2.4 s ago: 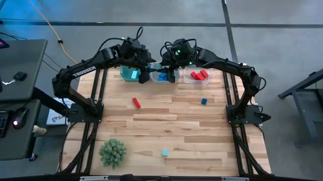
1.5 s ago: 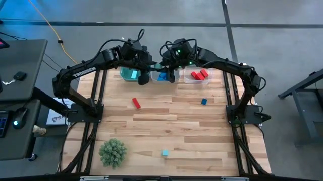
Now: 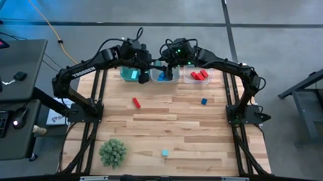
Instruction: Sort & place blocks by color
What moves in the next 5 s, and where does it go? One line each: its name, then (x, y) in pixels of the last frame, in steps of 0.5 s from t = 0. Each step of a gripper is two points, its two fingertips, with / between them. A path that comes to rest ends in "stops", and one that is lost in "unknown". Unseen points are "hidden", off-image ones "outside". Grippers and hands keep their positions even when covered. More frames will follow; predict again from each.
teal block: (157, 64) (154, 61) (149, 57) hidden hidden hidden hidden hidden hidden (134, 74) (134, 74)
robot's left gripper: (157, 66)/(157, 66) (154, 63)/(154, 63) (142, 57)/(142, 57) (133, 63)/(133, 63) (132, 70)/(132, 70) (133, 75)/(133, 75) (135, 77)/(135, 77) (133, 75)/(135, 76) (132, 73)/(135, 76) (136, 64)/(139, 67) (140, 61)/(142, 64)
robot's right gripper: (156, 67)/(157, 60) (158, 65)/(160, 57) (161, 66)/(163, 59) (161, 63)/(164, 56) (161, 61)/(165, 55) (161, 61)/(166, 56) (162, 62)/(166, 57) (164, 65)/(169, 60) (172, 80)/(178, 75) (181, 89)/(188, 85) (186, 94)/(193, 91)

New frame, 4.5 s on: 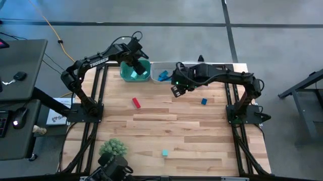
blue cube: (204, 102) (204, 102) (204, 102) (204, 102) (204, 102) (204, 102) hidden hidden hidden (177, 46) (174, 49)
robot's right gripper: (181, 89)/(188, 85) (186, 94)/(193, 91) (194, 101)/(201, 98) (197, 100)/(204, 99) (201, 100)/(208, 100) (201, 101)/(208, 102) (203, 101)/(206, 101) (189, 92)/(192, 92) (178, 71)/(181, 71) (174, 50)/(177, 49) (174, 47)/(176, 45)

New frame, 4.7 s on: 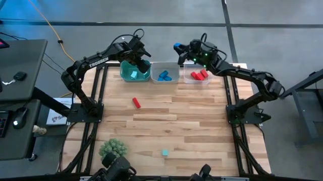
blue cube: (177, 46) (173, 52) (170, 55) hidden (163, 75) (163, 75) (160, 74) stops
robot's left gripper: (141, 62)/(144, 65) (141, 62)/(144, 65) (141, 63)/(144, 65) (142, 63)/(145, 66) (143, 65)/(146, 67) (144, 65)/(147, 68) (144, 65)/(147, 68) (138, 68)/(143, 70) (135, 77)/(140, 77) (139, 85)/(144, 86) (141, 91)/(146, 90)
robot's right gripper: (174, 46)/(176, 45) (173, 50)/(175, 48) (167, 60)/(169, 58) (166, 70)/(167, 68) (166, 77)/(168, 75) (167, 77)/(169, 74) (166, 77)/(169, 73) (164, 68)/(168, 64) (171, 53)/(175, 49) (178, 47)/(182, 44) (179, 48)/(183, 44)

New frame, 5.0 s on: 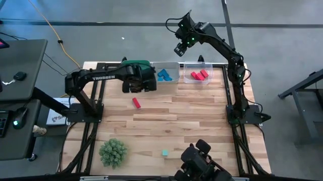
long red block: (136, 103) (136, 103) (136, 103) (136, 103) (136, 103) (136, 103) (136, 103) hidden hidden (150, 87) (151, 84)
robot's left gripper: (141, 91)/(146, 90) (136, 99)/(141, 97) (136, 102)/(141, 100) (136, 103)/(140, 101) (136, 107)/(140, 105) (136, 106)/(138, 105) (138, 106)/(138, 106) (139, 102)/(139, 102) (143, 95)/(143, 95) (147, 91)/(147, 91) (149, 87)/(149, 87)
robot's right gripper: (179, 48)/(183, 44) (179, 48)/(182, 44) (179, 48)/(182, 44) (179, 48)/(182, 44) (179, 48)/(182, 44) (178, 49)/(181, 45) (178, 50)/(181, 45) (177, 58)/(180, 55) (169, 69)/(173, 66) (161, 80)/(163, 76) (157, 80)/(161, 76)

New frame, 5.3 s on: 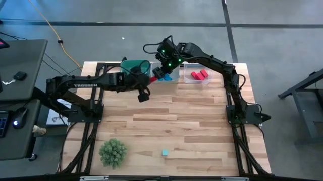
robot's left gripper: (150, 82)/(150, 82) (152, 78)/(152, 78) (152, 77)/(152, 77) (152, 76)/(152, 76) (152, 75)/(153, 79) (150, 73)/(152, 77) (147, 70)/(149, 75) (144, 66)/(147, 70) stops
robot's right gripper: (155, 77)/(159, 75) (154, 76)/(158, 74) (154, 75)/(155, 74) (154, 75)/(155, 74) (160, 76)/(161, 75) (173, 74)/(174, 73) (180, 69)/(181, 68) (190, 68)/(191, 67) (193, 67)/(194, 67) (189, 70)/(190, 69) (191, 72)/(192, 71)

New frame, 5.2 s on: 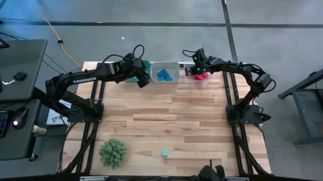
robot's left gripper: (144, 65)/(146, 69) (144, 65)/(146, 69) (144, 65)/(146, 69) (143, 67)/(145, 70) (140, 73)/(142, 77) (140, 85)/(142, 89) (141, 104)/(142, 108) (139, 113)/(140, 117) stops
robot's right gripper: (191, 72)/(193, 71) (191, 72)/(194, 72) (188, 71)/(191, 71) (179, 82)/(182, 81) (172, 102)/(174, 101) (171, 120)/(173, 118) (175, 136)/(177, 132) (165, 143)/(166, 137) (163, 145)/(163, 137) (165, 150)/(165, 142) (166, 154)/(166, 147)

